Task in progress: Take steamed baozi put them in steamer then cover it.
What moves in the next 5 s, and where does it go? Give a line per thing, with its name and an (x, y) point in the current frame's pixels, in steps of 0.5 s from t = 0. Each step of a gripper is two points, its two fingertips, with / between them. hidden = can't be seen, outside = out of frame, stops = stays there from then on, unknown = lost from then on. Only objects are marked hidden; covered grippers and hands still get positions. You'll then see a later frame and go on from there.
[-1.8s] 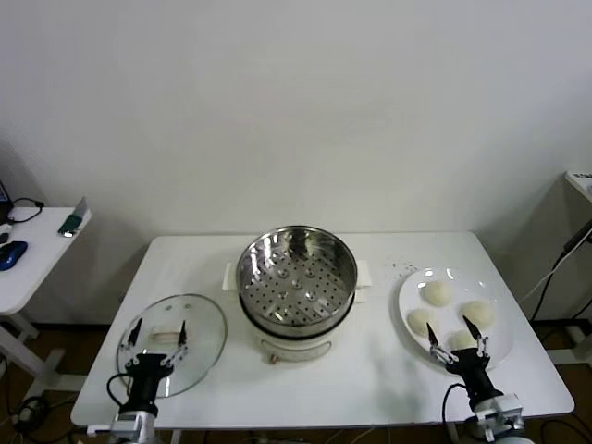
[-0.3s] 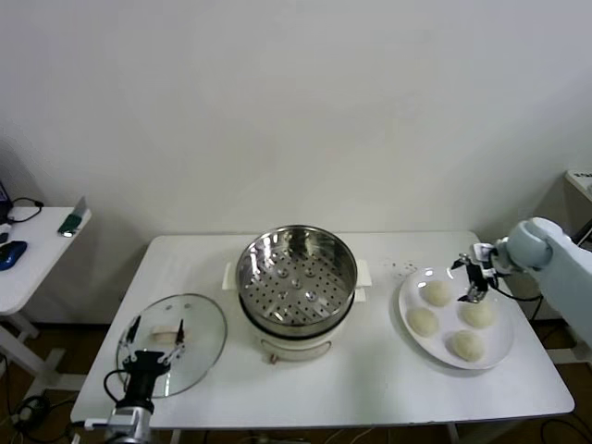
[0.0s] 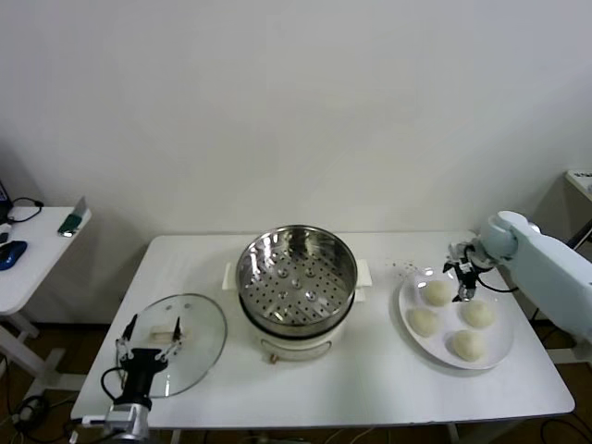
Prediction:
white baozi: (437, 293) (436, 292) (433, 293) (432, 286) (405, 235) (343, 213) (316, 229) (298, 252) (294, 257) stops
robot's left gripper: (136, 315)/(178, 317) (131, 317)/(173, 319) (129, 319)/(171, 322) (128, 321)/(170, 323) (129, 325)/(171, 328) (132, 327)/(174, 330) stops
robot's right gripper: (445, 272)/(454, 301) (438, 277)/(448, 305) (436, 282)/(445, 306) (435, 272)/(445, 294) (388, 213)/(408, 231) (316, 209)/(344, 217) (288, 244)/(317, 245) (283, 255)/(314, 255) (286, 246)/(320, 247) (339, 216)/(368, 239) (409, 258)/(421, 290)

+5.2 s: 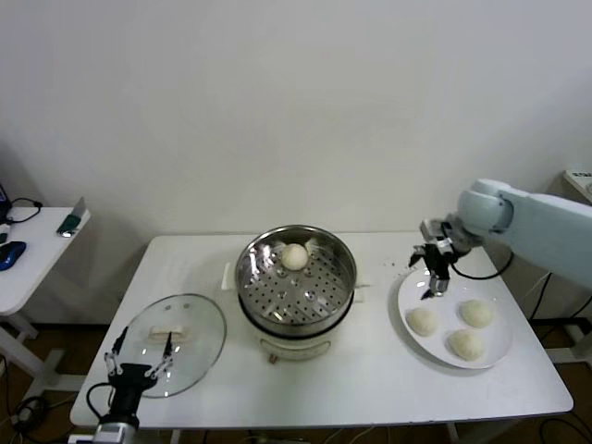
white baozi: (423, 322) (423, 322) (423, 321) (419, 298) (414, 275) (363, 226) (297, 233) (270, 266) (268, 283) stops
robot's right gripper: (418, 279)/(429, 311) (425, 304)/(433, 335) (425, 309)/(432, 339) (426, 306)/(431, 331) (412, 253)/(417, 277) (354, 206)/(358, 232) (293, 226)/(297, 252) (276, 262)/(281, 288) (275, 266)/(282, 297) (314, 243)/(325, 274) (402, 265)/(416, 298)

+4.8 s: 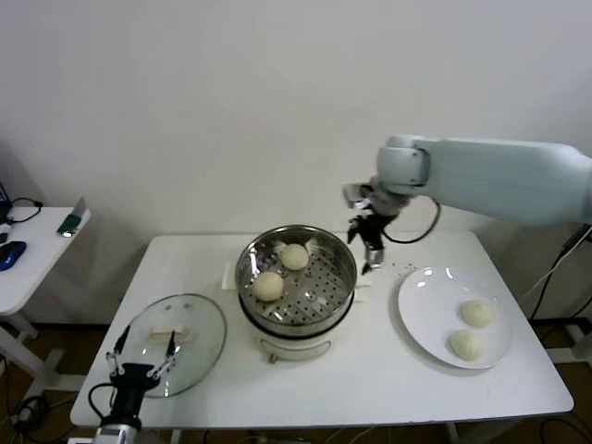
white baozi: (467, 345) (467, 345) (467, 345) (465, 344) (461, 327) (434, 287) (365, 243) (314, 274) (299, 303) (298, 309) (298, 309)
robot's left gripper: (129, 326)/(172, 330) (128, 332)/(171, 337) (129, 336)/(172, 341) (128, 340)/(171, 344) stops
robot's right gripper: (369, 248)/(382, 280) (437, 296)/(452, 330) (465, 325)/(482, 359) (463, 330)/(478, 361) (461, 326)/(475, 352) (423, 265)/(446, 286) (342, 233)/(372, 241) (294, 282)/(326, 280) (289, 309)/(320, 304) (285, 299)/(322, 294) (320, 244)/(354, 256)

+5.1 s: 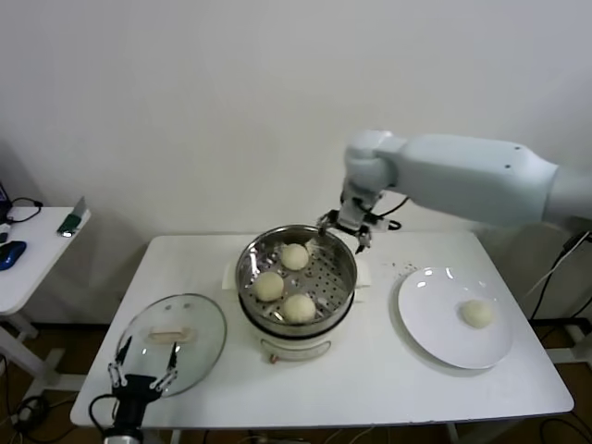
white baozi: (477, 314) (477, 314) (477, 313) (475, 312) (472, 311) (464, 296) (416, 243) (339, 221) (322, 260) (321, 281) (321, 282)
robot's left gripper: (129, 339)/(172, 344) (131, 332)/(175, 337) (130, 333)/(173, 338) (130, 333)/(173, 339) (130, 332)/(173, 338) (130, 333)/(173, 337) (143, 331)/(185, 337) (154, 327)/(196, 336) (151, 326)/(193, 336) (149, 325)/(191, 334) (147, 322)/(189, 331)
robot's right gripper: (333, 234)/(365, 252) (423, 246)/(439, 277) (470, 287)/(484, 318) (477, 295)/(489, 325) (474, 302)/(487, 330) (470, 293)/(479, 316) (416, 225)/(421, 249) (340, 215)/(343, 239) (326, 251)/(330, 276) (326, 266)/(331, 295) (330, 254)/(336, 284)

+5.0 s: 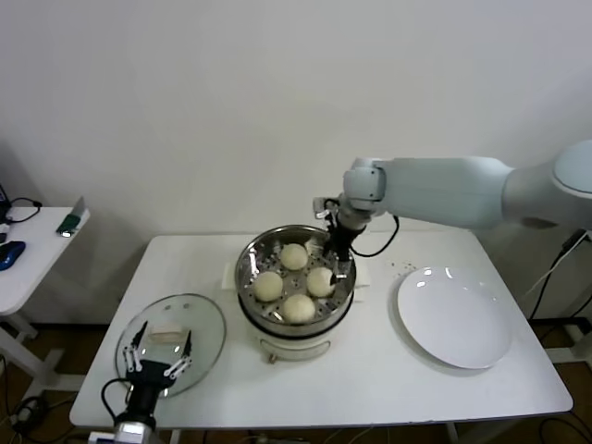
glass lid with cream handle: (171, 345) (171, 345) (171, 345) (171, 345) (171, 345) (171, 345) (171, 344) (169, 342) (157, 338) (133, 319) (138, 285)
robot's left gripper: (147, 322)/(189, 331) (143, 322)/(185, 331) (139, 322)/(181, 331) (132, 317)/(173, 329) (160, 317)/(176, 340) (173, 316)/(175, 337) (165, 306)/(165, 327) (169, 299)/(170, 314) (162, 304)/(162, 306) (130, 287)/(131, 289) (123, 247)/(124, 249)
robot's right gripper: (330, 254)/(336, 284) (337, 216)/(340, 248) (346, 189)/(335, 222) (390, 183)/(363, 207) (451, 219)/(415, 231) (496, 255)/(456, 262) (514, 269)/(472, 275) (517, 275)/(475, 281) (510, 274)/(469, 281) (498, 268)/(460, 275) (484, 265)/(447, 273)

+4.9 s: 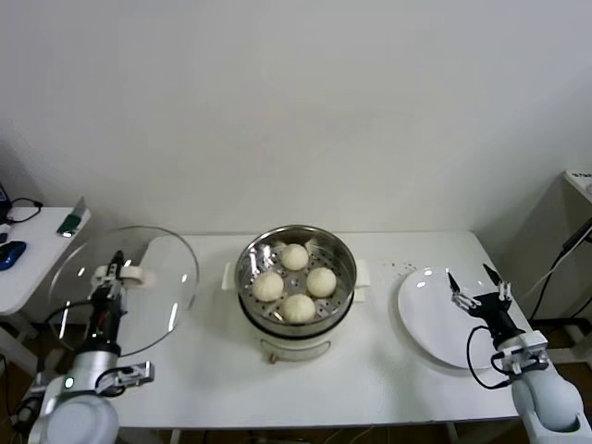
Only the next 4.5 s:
glass lid with cream handle: (124, 290) (195, 264) (255, 262) (290, 267) (296, 272) stops
robot's left gripper: (115, 255)/(117, 257) (184, 224)/(185, 227) (253, 224)/(254, 227) (289, 227)/(290, 229) (292, 233)/(292, 236) (293, 234)/(293, 236) (293, 237)/(293, 239) (292, 233)/(293, 244) (271, 235)/(278, 263) (186, 250)/(214, 273)
robot's right gripper: (486, 266)/(450, 274) (471, 265)/(437, 273) (463, 264)/(430, 273) (465, 267)/(432, 276) (471, 269)/(437, 277) (474, 271)/(440, 278) (476, 272)/(442, 280) (479, 276)/(445, 283) (480, 279)/(446, 286) (472, 279)/(438, 286)

